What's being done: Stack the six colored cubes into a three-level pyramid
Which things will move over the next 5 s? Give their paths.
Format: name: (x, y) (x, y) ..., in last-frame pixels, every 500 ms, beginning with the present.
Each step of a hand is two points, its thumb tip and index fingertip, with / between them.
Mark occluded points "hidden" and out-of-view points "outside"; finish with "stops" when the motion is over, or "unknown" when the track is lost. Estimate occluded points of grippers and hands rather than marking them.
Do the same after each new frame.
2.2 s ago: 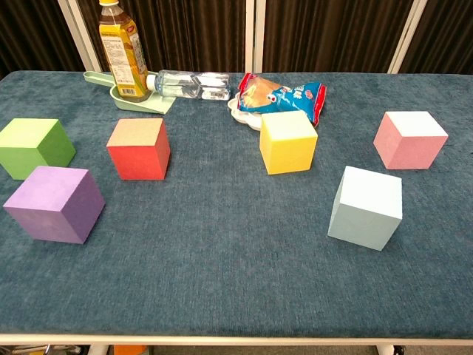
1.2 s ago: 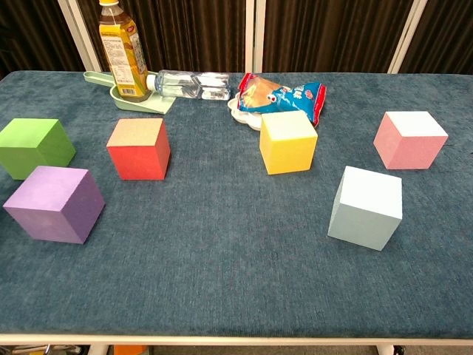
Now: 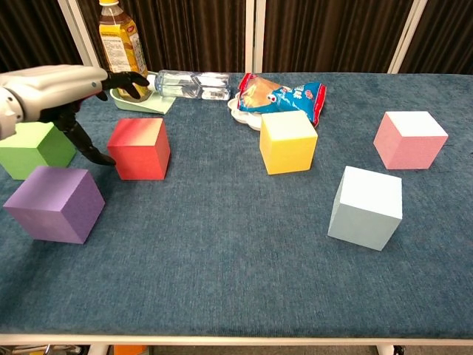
red cube: (139, 149) (139, 149) (145, 143) (188, 141) (222, 140) (236, 143) (244, 142) (245, 141) (245, 141) (250, 143) (253, 145)
yellow cube: (287, 142) (287, 142) (287, 142) (287, 142) (287, 142) (287, 142) (294, 143) (296, 143) stops
left robot hand: (115, 163)/(149, 84) (123, 161)/(153, 85) (145, 159)/(171, 86) (191, 156)/(214, 87) (227, 153)/(250, 88) (242, 154)/(261, 92) (250, 155)/(269, 92) (251, 154)/(270, 92) (250, 155)/(270, 92) (255, 157)/(273, 95) (259, 158)/(275, 98)

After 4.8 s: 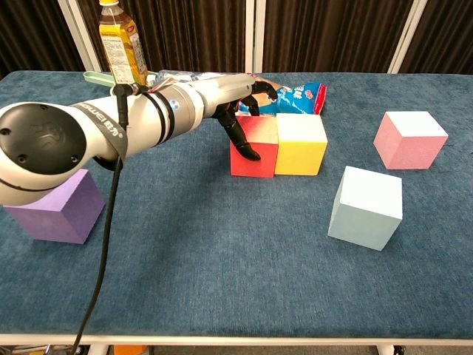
pink cube: (409, 140) (409, 140) (409, 140) (409, 140) (409, 140) (409, 140) (409, 140) (409, 139) (399, 134) (376, 131) (358, 139)
left robot hand: (259, 158)/(276, 98) (259, 157)/(275, 97) (260, 157)/(275, 96) (256, 154)/(273, 91) (244, 148)/(267, 77) (158, 125)/(181, 41) (63, 116)/(86, 20) (37, 120)/(64, 19) (24, 121)/(49, 17) (17, 120)/(41, 17) (6, 123)/(32, 22)
right robot hand: outside outside outside outside outside outside (456, 141)/(421, 71) (426, 151)/(387, 84) (408, 145)/(371, 76) (385, 143)/(347, 71) (365, 152)/(328, 80)

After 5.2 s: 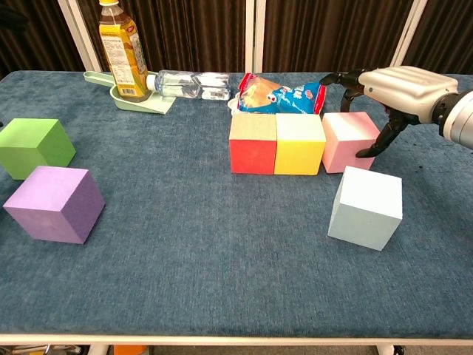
pink cube: (350, 142) (346, 141) (344, 144) (342, 145) (342, 144) (339, 146) stops
left robot hand: (2, 124)/(28, 24) (0, 128)/(25, 26) (0, 130)/(22, 28) (0, 132)/(20, 31) (0, 133)/(19, 34) (0, 135)/(18, 38) (0, 135)/(18, 39) (0, 136)/(17, 41) stops
right robot hand: (357, 155)/(320, 83) (352, 155)/(316, 81) (349, 157)/(315, 84) (347, 158)/(314, 84) (347, 158)/(316, 83) (341, 160)/(313, 87) (344, 165)/(313, 94) (345, 163)/(312, 88) (345, 155)/(316, 78) (344, 155)/(318, 76) (341, 156)/(315, 78)

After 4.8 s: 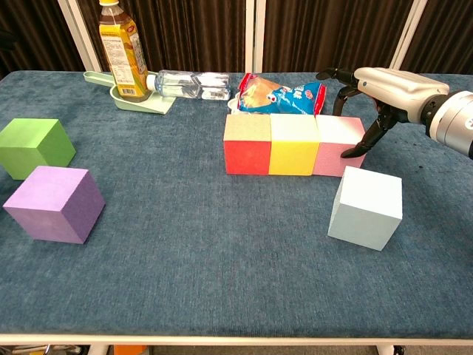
purple cube: (56, 204) (56, 204) (56, 204) (56, 204) (56, 204) (56, 204) (56, 204) (62, 199) (96, 160) (170, 106) (261, 88)
left robot hand: (0, 137)/(17, 42) (0, 138)/(17, 44) (0, 138)/(18, 47) (0, 139)/(21, 48) (25, 163)/(65, 69) (65, 200)/(115, 100) (55, 216)/(114, 122) (45, 216)/(105, 127) (84, 169)/(134, 83) (164, 110)/(204, 28) (264, 92)/(295, 21)
right robot hand: (341, 155)/(316, 77) (339, 157)/(314, 78) (338, 161)/(311, 86) (346, 148)/(321, 69) (391, 88)/(381, 21) (440, 41)/(448, 0) (439, 44)/(447, 0) (432, 51)/(439, 0) (436, 50)/(443, 0) outside outside

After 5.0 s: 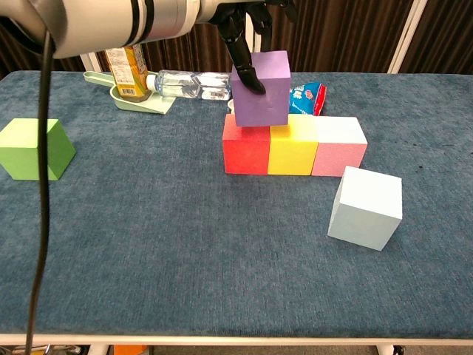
purple cube: (261, 88) (267, 95) (269, 99) (265, 104) (270, 102) (269, 105) (267, 107) (270, 104) stops
left robot hand: (264, 92)/(295, 21) (271, 99)/(301, 30) (272, 104)/(305, 36) (269, 108)/(299, 42) (274, 107)/(303, 40) (272, 109)/(300, 43) (270, 112)/(297, 47) (271, 109)/(297, 50) (256, 100)/(287, 33) (135, 72)/(157, 15) (64, 98)/(103, 11)

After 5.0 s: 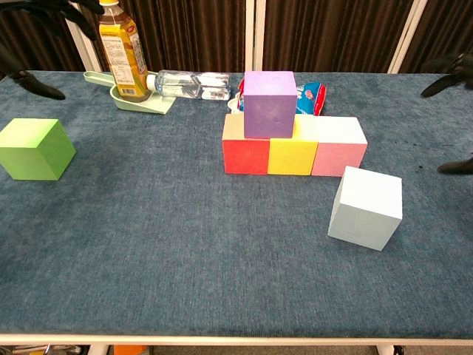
light blue cube: (366, 207) (366, 207) (366, 207) (366, 205) (375, 176) (392, 112) (355, 94) (338, 99) (327, 104) (325, 105) (324, 106)
left robot hand: (64, 98)/(103, 11) (24, 106)/(72, 29) (16, 115)/(65, 37) (11, 120)/(59, 44) (11, 123)/(59, 45) (8, 121)/(56, 36) (0, 118)/(41, 30) (0, 124)/(34, 37) (0, 126)/(28, 37) (0, 137)/(38, 52) (0, 139)/(39, 55)
right robot hand: (438, 169)/(423, 68) (410, 209)/(395, 103) (390, 228)/(374, 127) (382, 223)/(371, 128) (392, 190)/(379, 94) (415, 124)/(390, 15) (374, 98)/(338, 14) (354, 105)/(329, 23) (343, 109)/(316, 30) (341, 111)/(311, 33) (338, 113)/(311, 35)

